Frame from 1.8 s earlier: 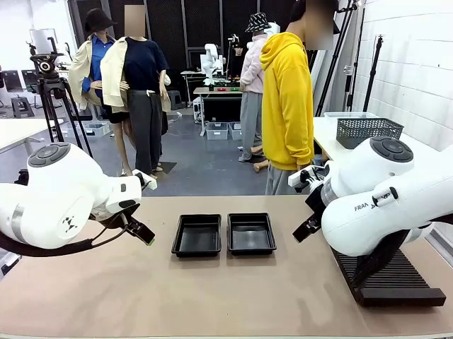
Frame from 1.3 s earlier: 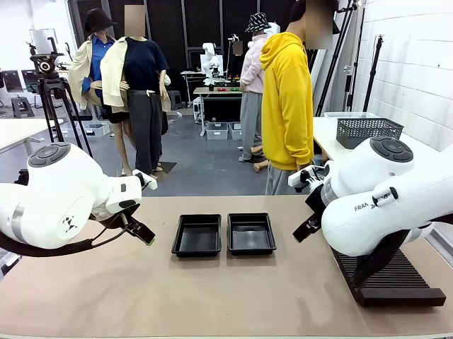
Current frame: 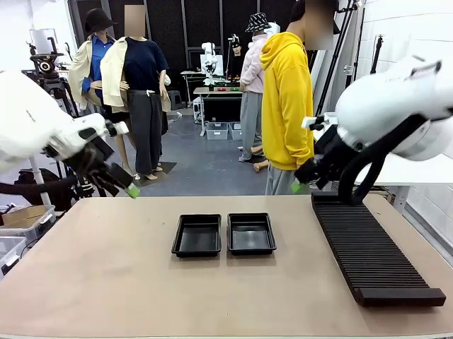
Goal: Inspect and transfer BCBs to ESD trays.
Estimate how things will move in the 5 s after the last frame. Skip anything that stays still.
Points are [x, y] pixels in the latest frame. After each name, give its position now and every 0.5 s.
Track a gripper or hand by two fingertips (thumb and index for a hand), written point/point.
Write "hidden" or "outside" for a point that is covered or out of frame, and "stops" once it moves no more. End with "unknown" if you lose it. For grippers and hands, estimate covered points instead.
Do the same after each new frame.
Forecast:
hand on the left: outside outside [363, 125]/[369, 126] [367, 130]/[374, 131] [371, 128]/[378, 129] [363, 108]/[369, 110] [350, 97]/[355, 100] [355, 99]/[360, 102] [356, 99]/[362, 102] [360, 99]/[368, 102] [350, 104]/[356, 105]
robot's left gripper: [136, 196]/[118, 194] [107, 169]/[97, 180] [63, 151]/[56, 169] [45, 161]/[43, 183] [41, 160]/[44, 180] [42, 160]/[48, 180] [39, 163]/[46, 184] [38, 162]/[46, 184] [37, 165]/[45, 187] stops
robot's right gripper: [318, 188]/[295, 189] [344, 178]/[329, 167] [394, 182]/[392, 164] [417, 192]/[428, 171] [420, 194]/[436, 171] [420, 190]/[435, 168] [417, 192]/[431, 170] stops

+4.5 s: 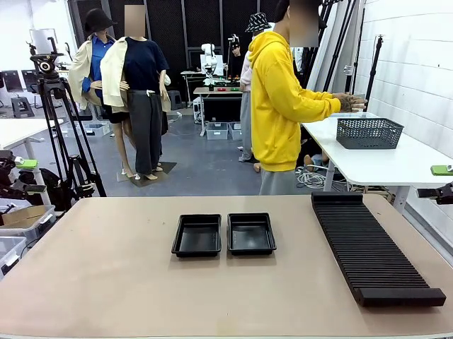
green circuit board: [357, 98] [351, 105] [345, 144] [346, 188] [363, 228] [365, 234] stops
hand on the left: [360, 99]/[368, 102] [350, 104]/[356, 105] [340, 140]/[349, 143] [339, 180]/[349, 186] [359, 218]/[368, 225] [362, 218]/[371, 224] [347, 185]/[360, 189] [308, 168]/[310, 175] [301, 165]/[300, 173] [351, 122]/[354, 128] [366, 130]/[371, 132]
hand on the right: [348, 94]/[355, 97] [342, 100]/[348, 102] outside outside outside outside outside outside outside outside outside
robot's right gripper: [417, 194]/[430, 172] [417, 194]/[430, 172] [417, 194]/[430, 172] [417, 194]/[430, 172] [417, 194]/[430, 172] [417, 194]/[430, 172] [417, 194]/[430, 172] [416, 194]/[429, 172] [400, 190]/[410, 174] [378, 182]/[391, 185] [361, 190]/[379, 205]

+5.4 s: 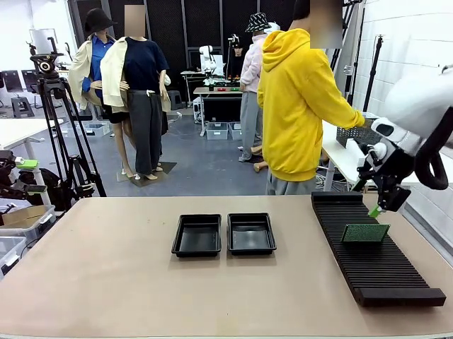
green circuit board: hidden hidden [357, 94] [360, 96] [361, 98] [357, 95] [348, 102] [345, 106] [341, 107] [342, 107] hidden
hand on the left: [368, 126]/[374, 129] [366, 109]/[369, 113] [359, 100]/[362, 101] [362, 100]/[366, 101] [366, 99]/[372, 103] [357, 100]/[362, 103] [354, 103]/[360, 107] [349, 106]/[355, 111] [347, 107]/[352, 110] [353, 112]/[358, 115] [362, 123]/[369, 124]
hand on the right: outside outside [353, 94]/[355, 91] [355, 94]/[358, 90] [355, 93]/[360, 90] [351, 93]/[356, 90] [345, 100]/[350, 99] [341, 101]/[346, 101] [339, 102]/[345, 102] [338, 100]/[343, 100] outside
robot's right gripper: [356, 192]/[371, 216] [364, 198]/[377, 222] [364, 199]/[376, 220] [369, 206]/[380, 227] [370, 216]/[382, 236] [367, 217]/[377, 237] [364, 218]/[374, 237] [365, 224]/[371, 236] [366, 230]/[367, 231] [366, 228]/[366, 228] [365, 227]/[365, 228]

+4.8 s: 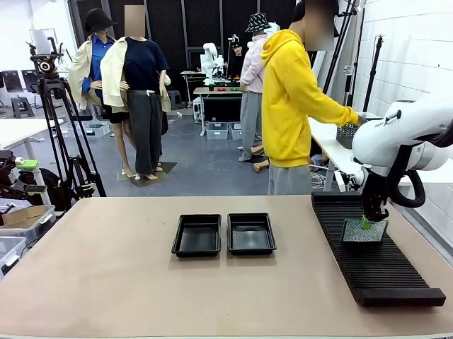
green circuit board: [365, 230] [362, 230] [367, 216] [371, 203] [360, 199] [338, 201] [302, 208] [263, 215] [228, 218] [202, 218] [194, 218]
green circuit board: hidden hidden hidden [353, 100] hidden hidden hidden hidden [347, 200] [358, 222] [360, 223]
hand on the left: [362, 123]/[369, 124] outside outside [354, 97]/[360, 99] [344, 100]/[350, 102] [327, 105]/[333, 108] outside outside [343, 191]/[352, 197] [357, 213]/[367, 219] [354, 202]/[365, 211]
robot's right gripper: [365, 227]/[366, 228] [363, 226]/[363, 227] [363, 224]/[364, 224] [372, 200]/[372, 201] [369, 191]/[369, 192] [343, 193]/[343, 193] [303, 203]/[302, 203] [261, 207]/[260, 207] [225, 209]/[224, 208] [203, 210]/[202, 210] [196, 208]/[195, 207]

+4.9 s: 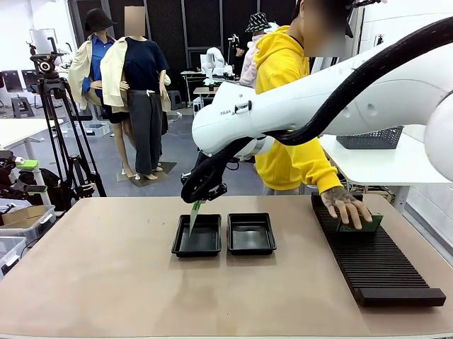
green circuit board: [194, 218] [193, 220] [195, 223] [194, 226] [192, 229] [194, 230] [195, 230] [199, 233] [202, 237] stops
hand on the left: [360, 212]/[371, 221] [333, 165]/[340, 169] [302, 171]/[303, 178] outside outside outside outside outside outside outside outside
robot's right gripper: [196, 208]/[196, 208] [196, 212]/[196, 212] [199, 216]/[198, 215] [198, 215]/[198, 215] [195, 217]/[195, 217] [196, 217]/[195, 217] [198, 219]/[196, 218] [206, 218]/[190, 211] [220, 202]/[192, 196] stops

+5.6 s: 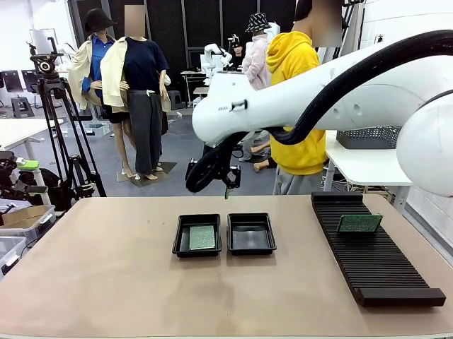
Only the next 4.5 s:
hand on the left: outside [365, 105]/[371, 106] outside [358, 100]/[364, 103] [360, 101]/[367, 105] [357, 107]/[362, 112] [352, 114]/[356, 120] [341, 129]/[343, 136] [314, 166]/[310, 175] [303, 177]/[298, 185]
robot's left gripper: [39, 168]/[46, 190] [76, 170]/[78, 192] [130, 181]/[121, 200] [166, 204]/[147, 216] [180, 219]/[157, 226] [186, 229]/[160, 232] [186, 227]/[160, 230] [190, 231]/[163, 234] [190, 233]/[168, 236] [185, 236]/[176, 238]
robot's right gripper: [225, 198]/[196, 194] [249, 181]/[221, 172] [282, 172]/[256, 158] [318, 173]/[299, 150] [347, 175]/[335, 147] [362, 179]/[353, 150] [363, 177]/[357, 147] stops

